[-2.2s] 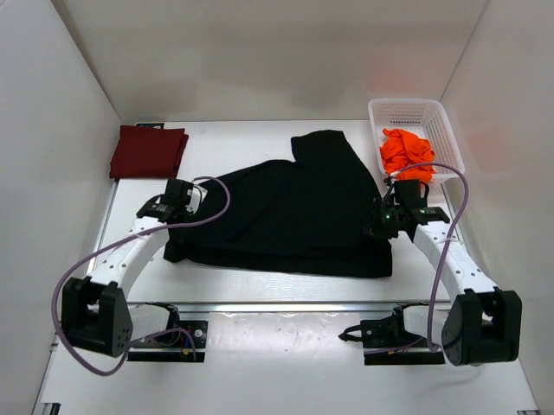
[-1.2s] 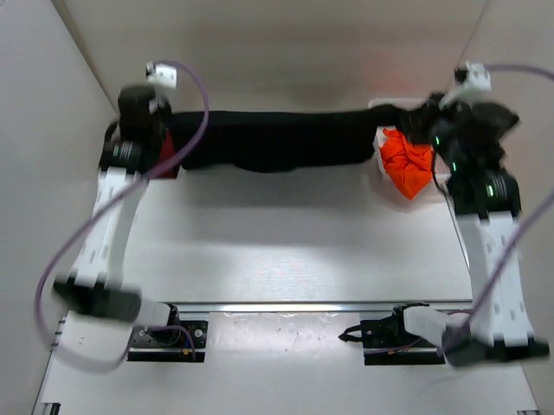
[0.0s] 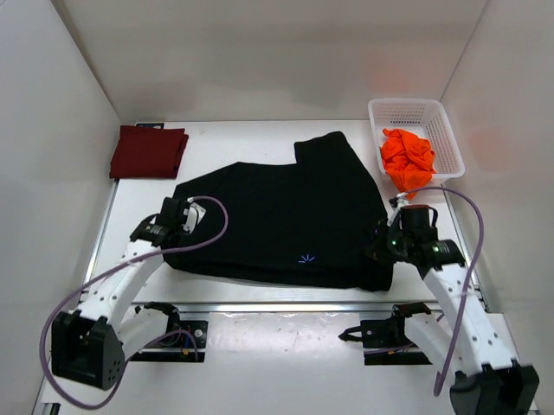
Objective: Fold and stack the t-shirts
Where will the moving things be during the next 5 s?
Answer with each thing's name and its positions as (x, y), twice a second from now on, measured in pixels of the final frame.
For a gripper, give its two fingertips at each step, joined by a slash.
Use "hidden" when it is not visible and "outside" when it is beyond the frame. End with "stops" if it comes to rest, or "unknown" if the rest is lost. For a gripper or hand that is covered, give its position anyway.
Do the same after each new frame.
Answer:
black t-shirt: (288, 220) (287, 216) (284, 214) (282, 214) (282, 214) (279, 215) (276, 222) stops
robot's left gripper: (164, 249)/(164, 249) (166, 231)/(166, 231) (158, 211)/(175, 219) (135, 236)/(150, 239) (148, 243)/(162, 245) (153, 246)/(153, 246) (138, 267)/(153, 271) (127, 227)/(148, 232) (140, 229)/(159, 234) stops
robot's right gripper: (366, 252)/(368, 253) (366, 233)/(368, 233) (363, 222)/(373, 224) (370, 222)/(386, 228) (365, 261)/(381, 271) (374, 267)/(376, 269) (376, 267)/(385, 275) (344, 231)/(355, 234) (329, 250)/(342, 254) (328, 255)/(336, 258) (329, 232)/(334, 234)

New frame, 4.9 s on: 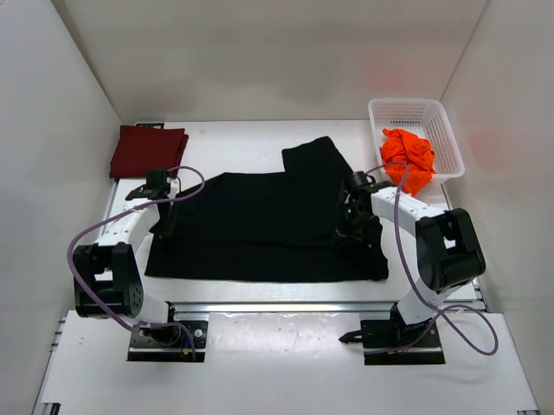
robot's left gripper: (141, 231)/(160, 236) (141, 233)/(160, 237) (141, 233)/(160, 238) (142, 234)/(161, 238) (272, 183)/(284, 195) (309, 208)/(320, 218) (310, 213)/(320, 220) (315, 217)/(315, 217) (303, 204)/(303, 204) (280, 200)/(296, 208) (177, 181)/(202, 187)
robot's right gripper: (331, 244)/(335, 246) (333, 242)/(335, 242) (311, 215)/(317, 216) (305, 202)/(314, 203) (356, 230)/(358, 230) (354, 253)/(356, 254) (360, 256)/(362, 257) (362, 257)/(364, 258) (363, 258)/(365, 259) (363, 254)/(371, 258) (371, 269)/(387, 279)

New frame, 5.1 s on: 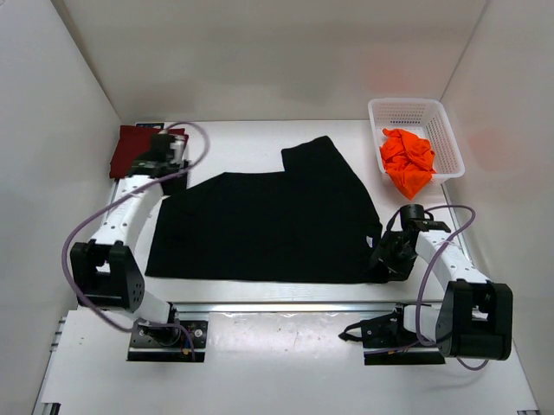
robot's left gripper: (154, 191)/(179, 194) (128, 251)/(152, 253) (160, 221)/(172, 225) (176, 238)/(187, 243) (185, 251)/(186, 251) (199, 276)/(206, 284) (152, 215)/(159, 217) (162, 235)/(166, 238) (173, 239)/(178, 242) (192, 258)/(195, 261) (193, 263)/(196, 265)
robot's right gripper: (371, 268)/(387, 279) (372, 273)/(374, 275) (375, 264)/(383, 273) (373, 262)/(382, 270) (370, 263)/(378, 271) (372, 262)/(380, 270) (370, 265)/(378, 272) (371, 263)/(379, 270) (371, 262)/(379, 269) (353, 233)/(360, 236) (311, 226)/(313, 226)

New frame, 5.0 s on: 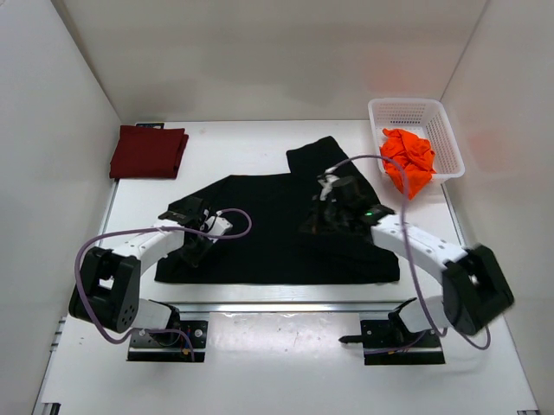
robot's left gripper: (193, 263)/(196, 265) (194, 267)/(196, 269) (196, 240)/(198, 241) (176, 248)/(177, 249) (186, 264)/(188, 266) (195, 254)/(198, 258) (190, 258)/(199, 266) (198, 257)/(203, 260) (201, 258)/(201, 258) (167, 234)/(167, 234) (154, 235)/(162, 238)
robot's right gripper: (298, 230)/(300, 230) (244, 236)/(246, 236) (238, 251)/(240, 252) (241, 251)/(242, 251) (241, 251)/(242, 252) (242, 252)/(244, 252) (243, 252)/(244, 252) (243, 252)/(245, 252) (245, 252)/(247, 253) (246, 252)/(247, 253) (246, 248)/(250, 249)

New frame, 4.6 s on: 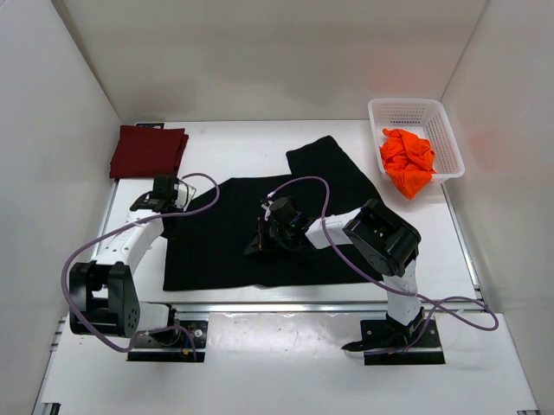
black t-shirt: (289, 226) (289, 226) (289, 226) (289, 226) (290, 226) (290, 226) (292, 224) (292, 224) (290, 223) (286, 232) (281, 240)
robot's left gripper: (162, 233)/(162, 233) (152, 233)/(164, 238) (180, 206)/(191, 213) (198, 205)/(208, 213) (196, 204)/(206, 212) (199, 209)/(210, 216) (200, 209)/(208, 214) (204, 211)/(204, 211) (200, 198)/(200, 198) (182, 204)/(182, 204) (169, 223)/(169, 223)
robot's right gripper: (246, 252)/(247, 253) (248, 239)/(253, 239) (345, 181)/(353, 183) (312, 151)/(320, 152) (318, 147)/(329, 149) (318, 143)/(338, 141) (328, 149)/(341, 146) (332, 152)/(334, 152) (326, 144)/(328, 144) (329, 174)/(332, 173) (351, 217)/(354, 217)

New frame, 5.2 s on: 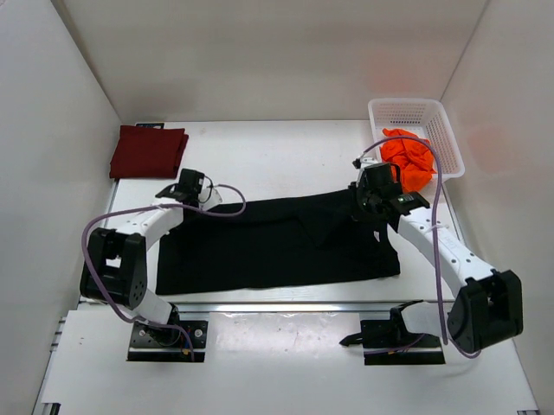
robot's left gripper: (169, 215)/(169, 215) (165, 239)/(165, 239) (164, 242)/(164, 242) (154, 230)/(164, 252) (201, 187)/(213, 210) (236, 214)/(249, 233) (284, 230)/(294, 249) (306, 257)/(316, 273) (315, 259)/(327, 275) (309, 259)/(323, 273) (307, 259)/(321, 273)
robot's right gripper: (350, 213)/(353, 212) (355, 221)/(357, 221) (355, 233)/(357, 233) (358, 238)/(373, 241) (348, 228)/(364, 231) (341, 232)/(353, 234) (353, 245)/(358, 247) (359, 257)/(368, 261) (360, 236)/(376, 242) (353, 242)/(373, 248) (360, 254)/(371, 258)

